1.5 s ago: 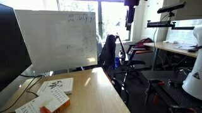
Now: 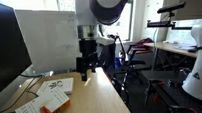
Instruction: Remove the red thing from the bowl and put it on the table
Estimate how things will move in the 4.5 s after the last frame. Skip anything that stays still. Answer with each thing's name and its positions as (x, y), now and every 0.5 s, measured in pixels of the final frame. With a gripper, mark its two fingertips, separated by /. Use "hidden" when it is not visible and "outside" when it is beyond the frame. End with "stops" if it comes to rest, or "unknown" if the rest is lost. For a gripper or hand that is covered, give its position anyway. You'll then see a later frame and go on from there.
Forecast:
red plastic stick: (46, 111) (46, 111) (46, 111) hidden hidden (45, 110) (63, 104) (83, 101) (96, 103) (108, 106)
gripper: (93, 72)/(85, 80) (73, 99)/outside outside outside outside outside (67, 107)/(66, 108) (85, 102)/(84, 103) (105, 108)/(104, 109) (110, 99)/(105, 102)

